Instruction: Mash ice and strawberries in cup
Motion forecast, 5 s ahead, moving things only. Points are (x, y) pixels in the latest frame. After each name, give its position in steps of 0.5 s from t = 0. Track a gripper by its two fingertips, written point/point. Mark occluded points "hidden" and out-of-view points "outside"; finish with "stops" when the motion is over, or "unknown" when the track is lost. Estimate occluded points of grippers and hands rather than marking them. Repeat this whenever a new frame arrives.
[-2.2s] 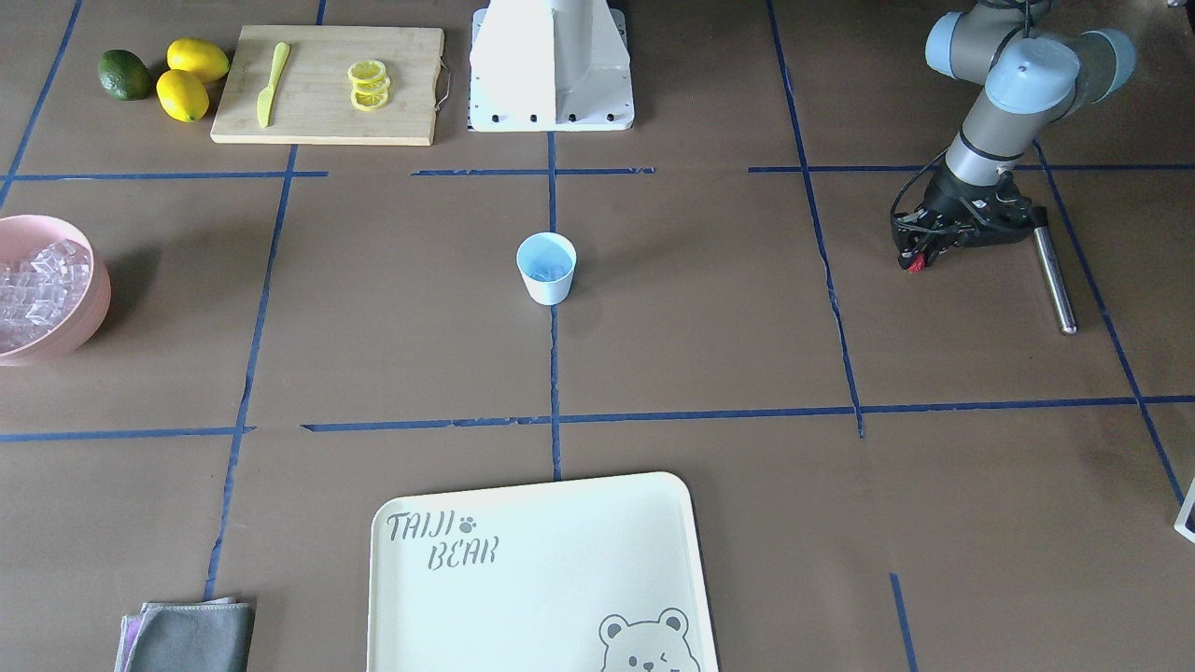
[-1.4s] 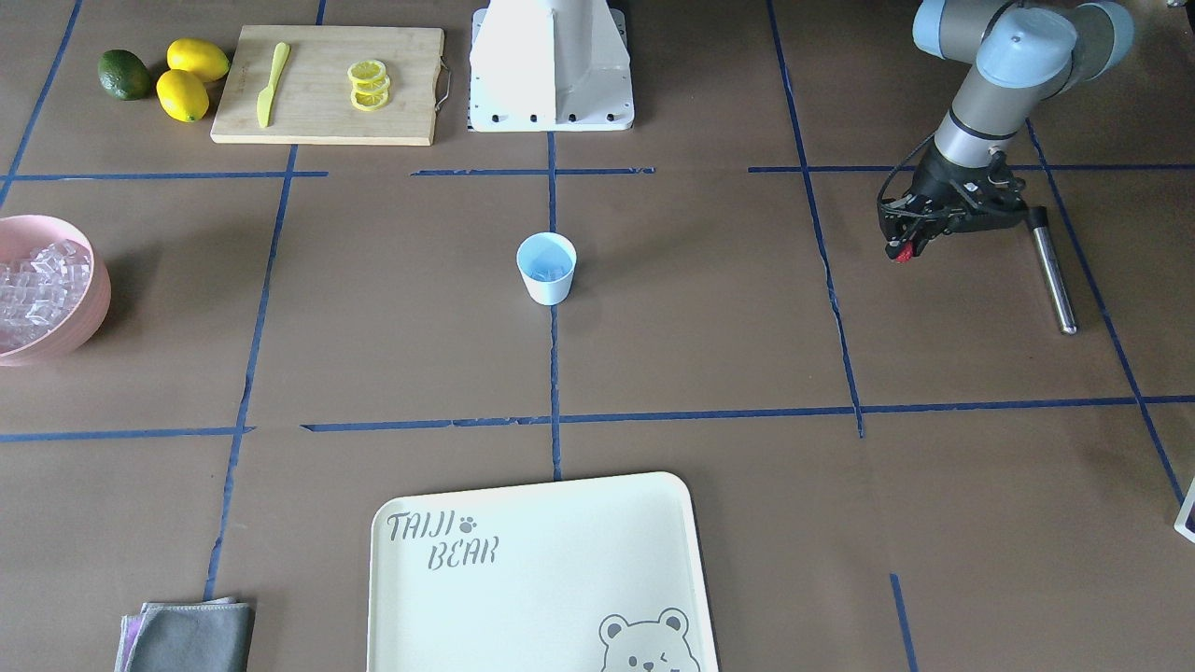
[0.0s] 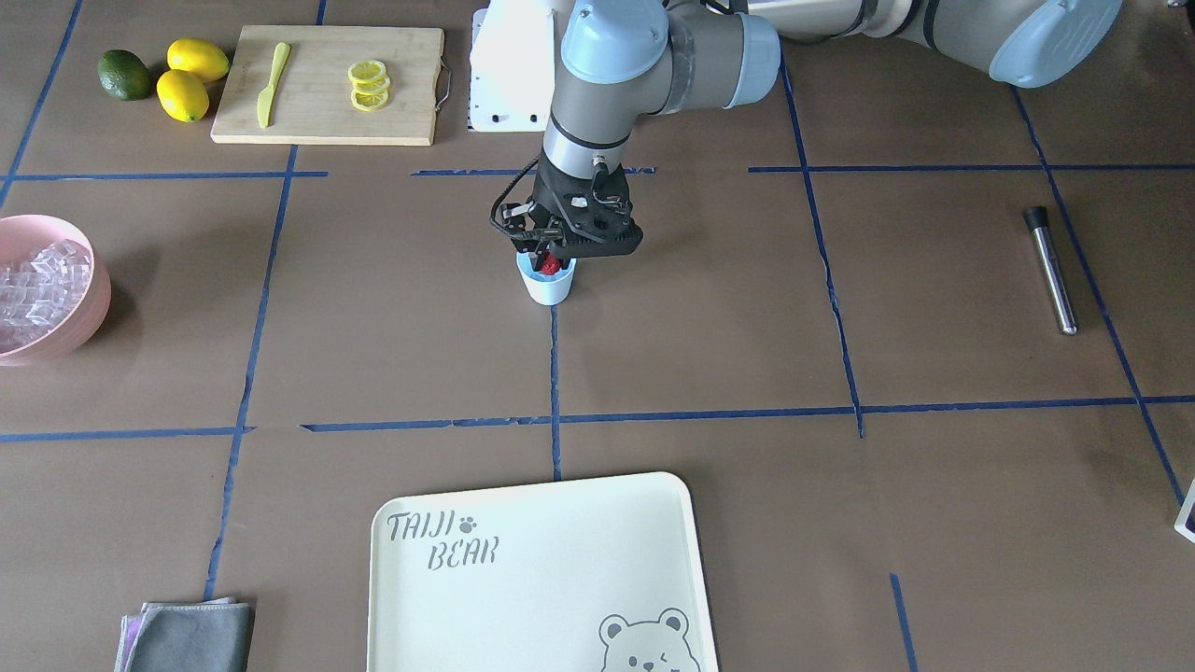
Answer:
robot's left gripper: (558, 269)/(534, 271) (542, 259)/(519, 260) (552, 258)/(529, 260) (560, 260)/(534, 262) (582, 243)/(515, 248) (689, 238)/(618, 241) (903, 270)/(830, 267) (1126, 273)/(1049, 264) outside/(1128, 277) outside/(1133, 290) (1127, 283)/(1070, 284)

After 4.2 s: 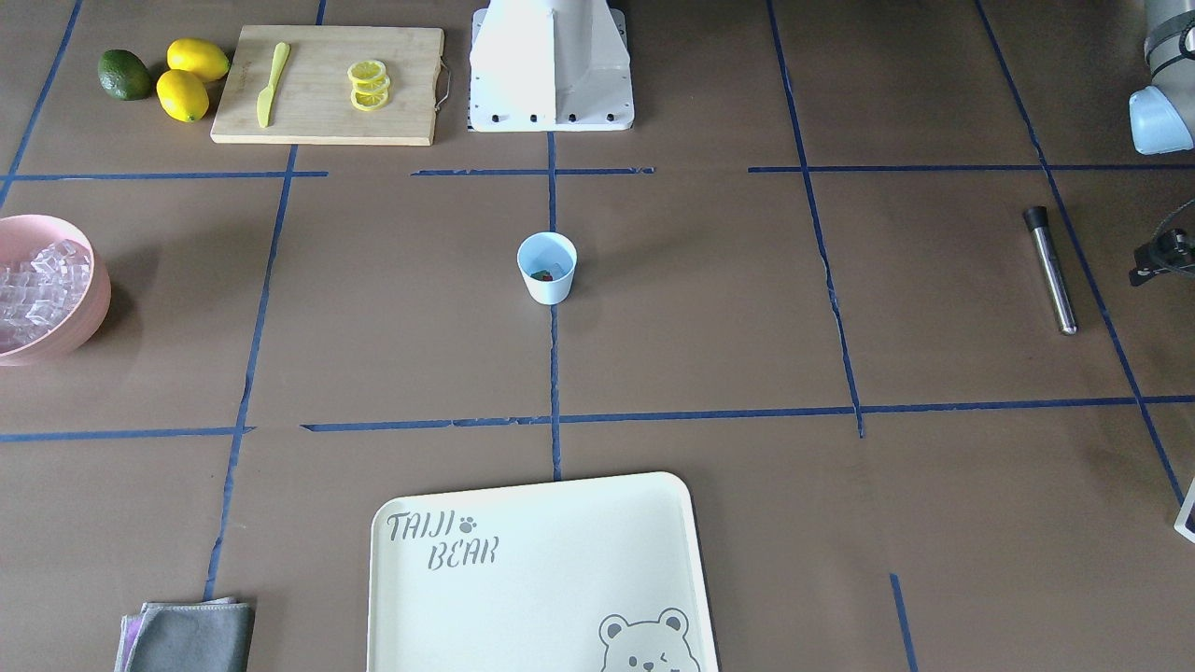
steel muddler with black tip: (1051, 269) (1051, 269) (1051, 269) (1051, 269) (1051, 269) (1051, 269) (1051, 269) (1049, 268) (1046, 267) (1007, 277) (965, 287)
robot's left gripper: outside/(1133, 281) (1182, 288)/(1120, 290) (1115, 282)/(1058, 283) (1095, 284)/(1039, 284) (1092, 298)/(1035, 298) (1091, 304)/(1034, 304) (1087, 305)/(1036, 305) (1065, 308)/(1046, 308) (1049, 309)/(1030, 307) (1014, 321)/(992, 313) (993, 323)/(964, 313)

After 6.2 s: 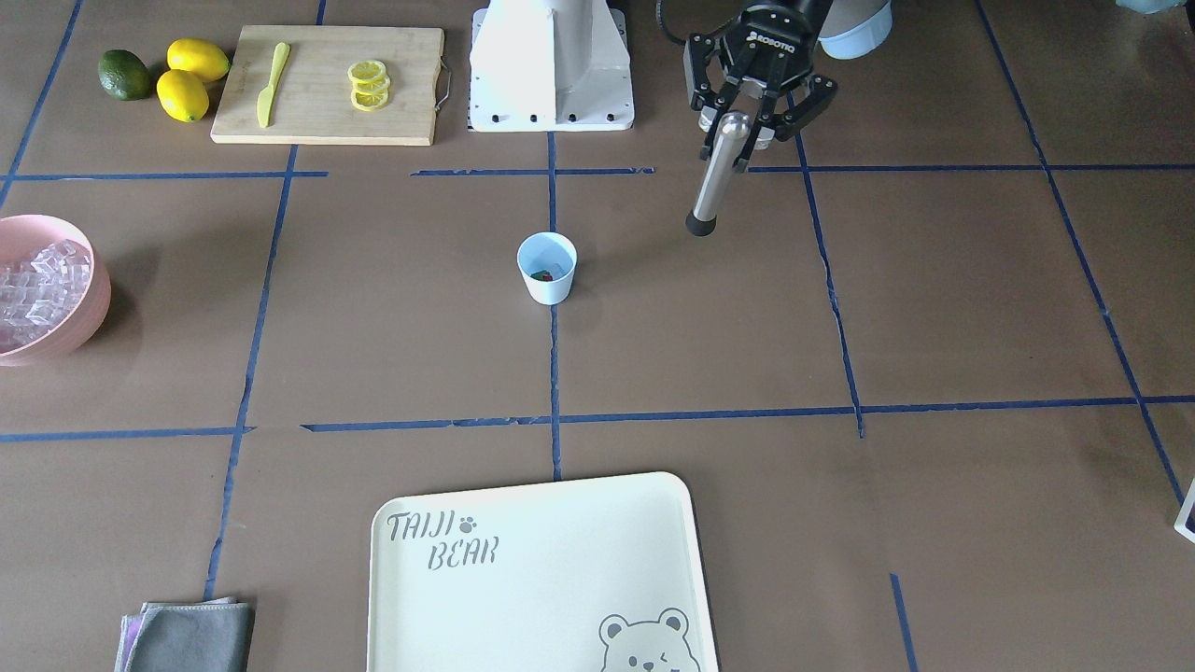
steel muddler with black tip: (717, 174) (629, 191) (585, 207) (568, 223) (552, 236) (545, 228) (546, 229) (547, 228) (542, 203) (605, 225) (687, 243)
robot's left gripper: (736, 171)/(706, 161) (623, 197)/(596, 185) (587, 206)/(563, 191) (567, 219)/(546, 204) (556, 240)/(536, 226) (548, 234)/(529, 220) (548, 235)/(529, 221) (549, 237)/(529, 223) (547, 208)/(527, 192) (580, 195)/(558, 175) (722, 288)/(701, 270)

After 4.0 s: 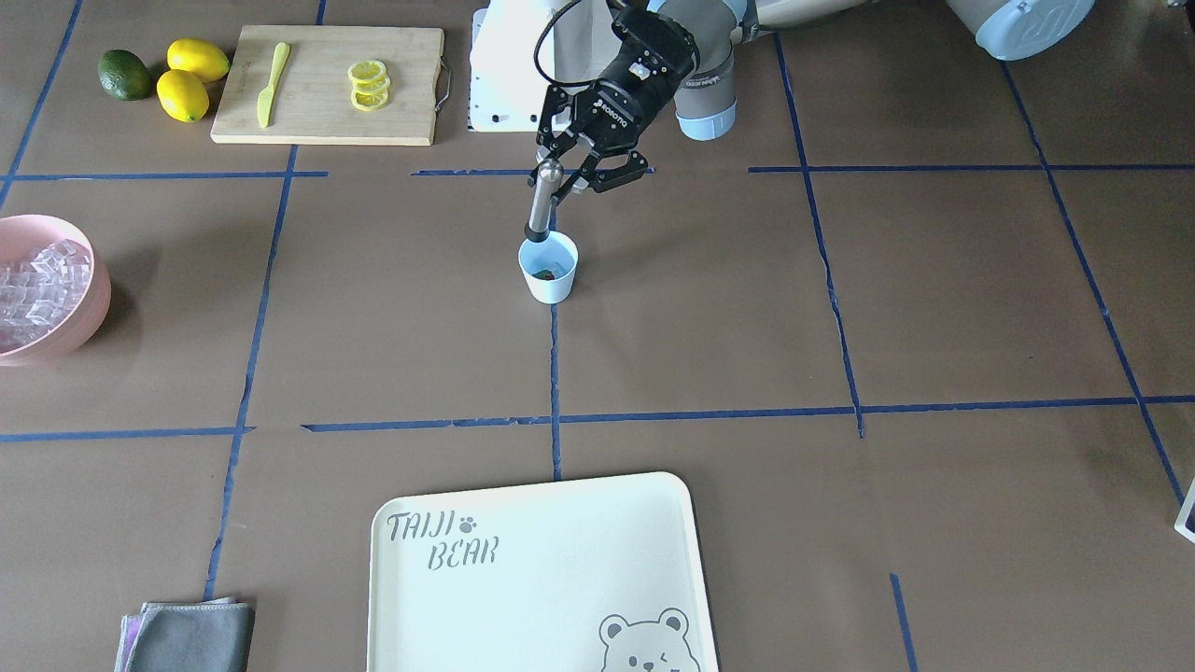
steel muddler with black tip: (541, 202) (608, 226) (692, 243) (812, 246) (932, 248) (1023, 252) (1040, 257) (1058, 263) (1071, 268) (1066, 273) (1062, 279)
robot's left gripper: (548, 206)/(527, 190) (583, 196)/(560, 176) (730, 292)/(708, 274) (894, 352)/(876, 342) (1005, 311)/(990, 309) (1047, 291)/(1030, 291) (1076, 299)/(1058, 298) (1085, 306)/(1067, 306) (1086, 309)/(1068, 309) (1118, 309)/(1062, 310) (1130, 309)/(1068, 308)

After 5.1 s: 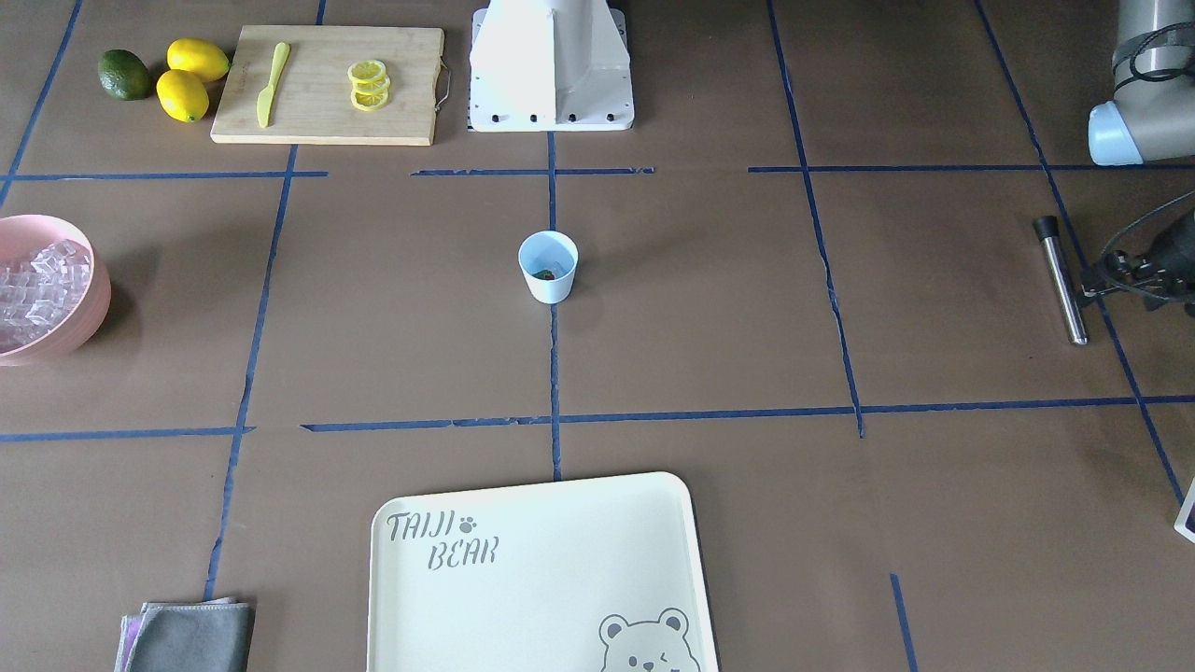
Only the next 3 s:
robot's left gripper: (1143, 307)/(1080, 304) outside outside outside stops

